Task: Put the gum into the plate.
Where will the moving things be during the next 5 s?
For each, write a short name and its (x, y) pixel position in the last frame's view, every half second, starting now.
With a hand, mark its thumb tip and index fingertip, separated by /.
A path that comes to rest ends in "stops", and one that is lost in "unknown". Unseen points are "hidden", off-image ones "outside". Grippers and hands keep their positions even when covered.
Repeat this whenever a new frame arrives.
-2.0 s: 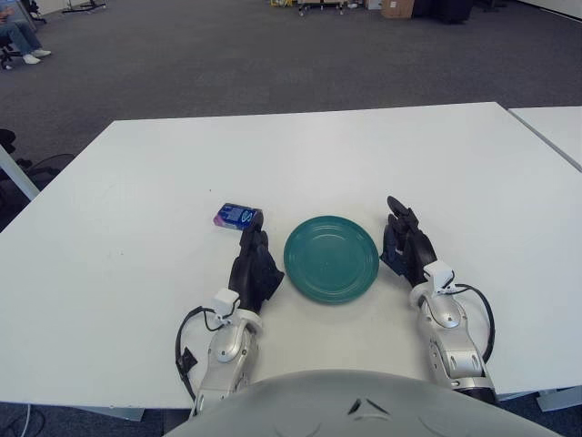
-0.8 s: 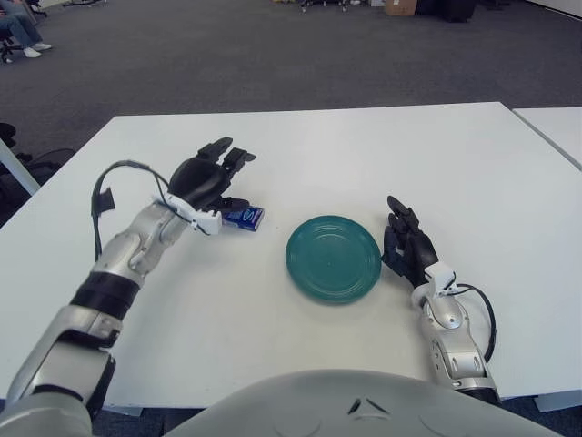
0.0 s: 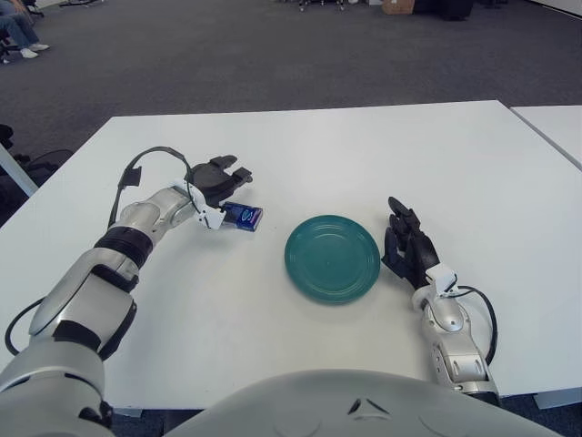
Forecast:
left robot hand: (227, 216)/(251, 180) (233, 226)/(251, 190) (241, 235)/(255, 199) (257, 231)/(267, 203) (265, 220)/(271, 210) (263, 218)/(275, 212) (260, 218)/(274, 213) (258, 220)/(271, 214) (255, 221)/(265, 213) (259, 226)/(265, 202) (263, 230)/(264, 191)
right robot hand: (388, 228)/(389, 198) (390, 228)/(391, 198) (392, 228)/(392, 198) (394, 229)/(395, 198) (396, 228)/(397, 197) (399, 226)/(402, 196) (402, 222)/(405, 195) stops

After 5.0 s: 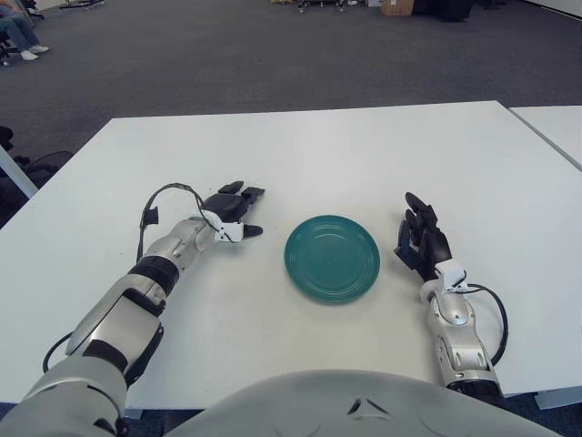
blue gum pack: hidden hidden hidden (218, 218) (218, 218) (218, 218) (219, 217) (220, 217) (219, 211) (221, 206) (221, 205)
left robot hand: (263, 230)/(264, 191) (252, 225)/(256, 186) (241, 220)/(249, 180) (232, 217)/(242, 177) (228, 223)/(237, 184) (229, 234)/(236, 195) (229, 240)/(235, 203) (234, 234)/(237, 200) (234, 223)/(237, 195) (231, 223)/(240, 194) (229, 224)/(242, 195)

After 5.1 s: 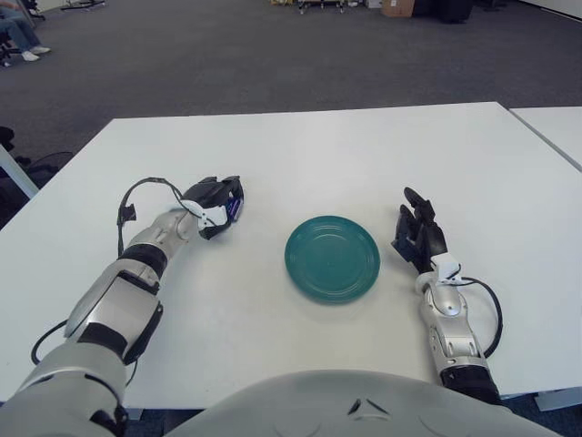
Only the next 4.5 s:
blue gum pack: (221, 205) (226, 183) (259, 193) (289, 221) (314, 246) (318, 261) (327, 267) stops
left robot hand: (229, 224)/(242, 196) (235, 200)/(251, 175) (268, 214)/(289, 189) (294, 241)/(321, 219) (314, 266)/(346, 247) (314, 278)/(348, 265) (325, 291)/(367, 248) (331, 272)/(366, 212) (336, 246)/(344, 175) (284, 222)/(263, 187)
right robot hand: (401, 215)/(405, 188) (402, 214)/(406, 187) (402, 213)/(406, 187) (400, 207)/(404, 186) (398, 203)/(402, 186) stops

